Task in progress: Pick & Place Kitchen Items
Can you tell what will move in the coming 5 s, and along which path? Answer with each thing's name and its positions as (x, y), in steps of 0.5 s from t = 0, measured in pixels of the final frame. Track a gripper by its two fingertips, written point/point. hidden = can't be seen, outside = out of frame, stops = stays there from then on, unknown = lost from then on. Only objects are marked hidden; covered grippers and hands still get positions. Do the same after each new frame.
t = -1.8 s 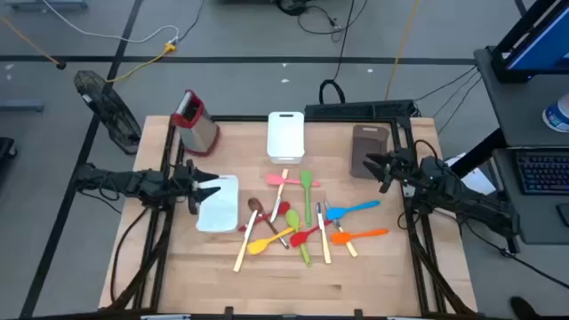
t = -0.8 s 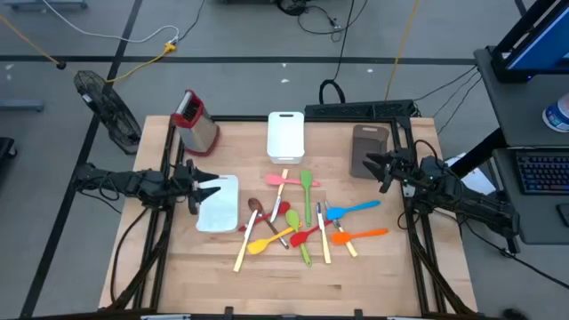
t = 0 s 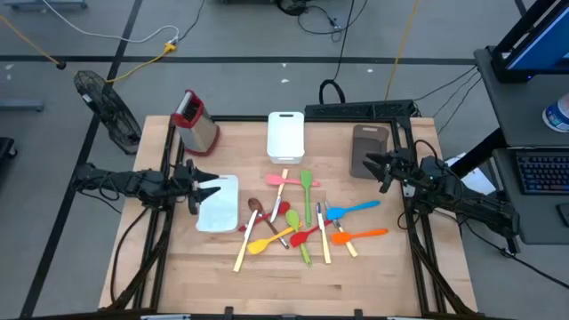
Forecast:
robot's right gripper: (363, 162)/(366, 156) (363, 162)/(366, 156) (363, 161)/(366, 155) (365, 157)/(368, 152) (367, 153)/(370, 148) (369, 150)/(372, 145) (367, 154)/(369, 148) (362, 161)/(364, 154) (353, 166)/(354, 157) (347, 194)/(346, 183) (353, 209)/(350, 200)

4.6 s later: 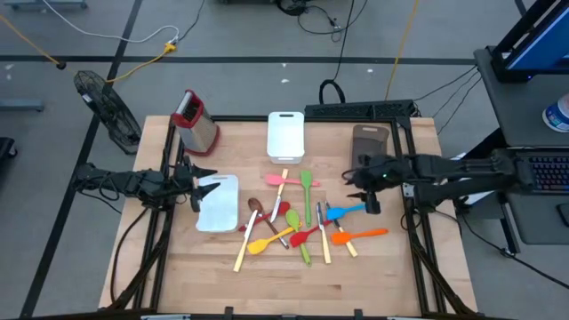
blue silicone spatula: (352, 210) (352, 210) (352, 210) (352, 210) (352, 210) (352, 210) (352, 210) (350, 208) (345, 204) (343, 198) (344, 192)
robot's right gripper: (348, 198)/(346, 187) (353, 211)/(350, 202) (354, 212)/(351, 203) (353, 214)/(349, 205) (352, 214)/(350, 207) (349, 213)/(349, 210) (348, 211)/(348, 210) (349, 215)/(349, 214) (341, 207)/(341, 206) (337, 207)/(337, 206) (346, 212)/(345, 211)

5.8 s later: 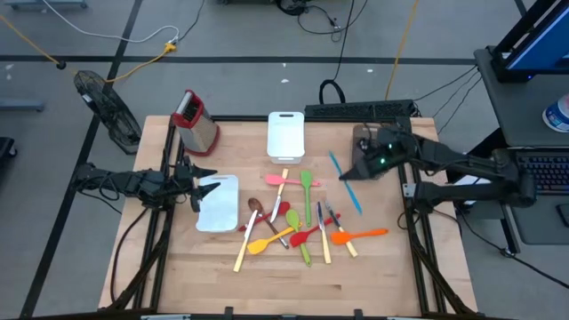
blue silicone spatula: (345, 181) (361, 164) (366, 161) (369, 158) (366, 158) (363, 160) stops
robot's right gripper: (340, 177)/(341, 177) (360, 159)/(361, 160) (362, 162)/(363, 163) (365, 157)/(367, 158) (364, 155)/(366, 156) (365, 153)/(370, 156) (367, 148)/(371, 150) (377, 144)/(377, 144) (377, 144)/(377, 144) (371, 155)/(371, 155) (376, 174)/(376, 174)

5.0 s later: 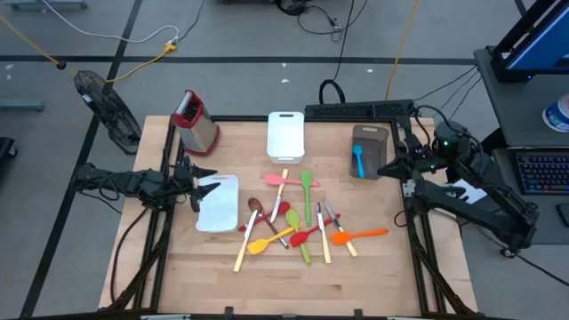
robot's right gripper: (376, 173)/(376, 173) (360, 179)/(360, 179) (355, 208)/(355, 208) (365, 234)/(365, 234) (368, 247)/(368, 247) (368, 245)/(368, 243) (370, 246)/(368, 236) (370, 242)/(369, 231) (369, 240)/(367, 230) (376, 234)/(376, 227) (375, 230)/(375, 229)

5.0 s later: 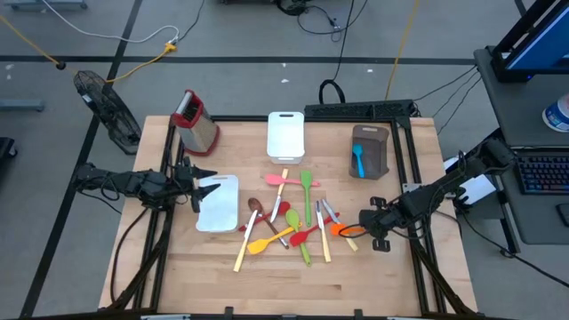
orange silicone spatula: (357, 228) (357, 231) (350, 234) (340, 234) (336, 231) (336, 230) (336, 230) (337, 230) (336, 224) (340, 220) (347, 209)
robot's right gripper: (375, 231)/(375, 229) (368, 236)/(367, 234) (363, 238)/(363, 237) (353, 236)/(353, 236) (348, 219)/(348, 219) (347, 232)/(347, 227) (349, 237)/(349, 223) (348, 234)/(348, 221) (353, 226)/(353, 222) stops

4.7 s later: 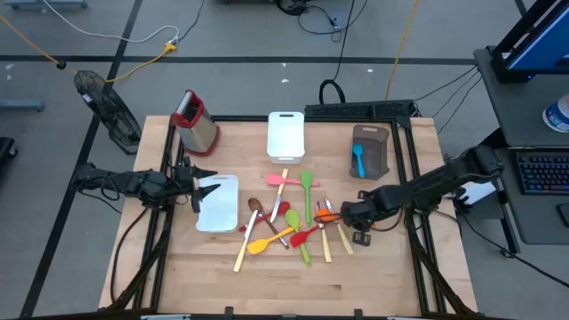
orange silicone spatula: (342, 220) (351, 202) (362, 182) (374, 175) (373, 170) (367, 164) (363, 159) (360, 159) (356, 161) stops
robot's right gripper: (354, 225)/(354, 223) (356, 215)/(357, 214) (362, 195)/(363, 194) (375, 189)/(376, 189) (360, 174)/(361, 175) (357, 167)/(358, 168) (358, 160)/(359, 162) (357, 159)/(358, 162) (355, 158)/(359, 163) (360, 154)/(362, 156) (357, 150)/(357, 151)

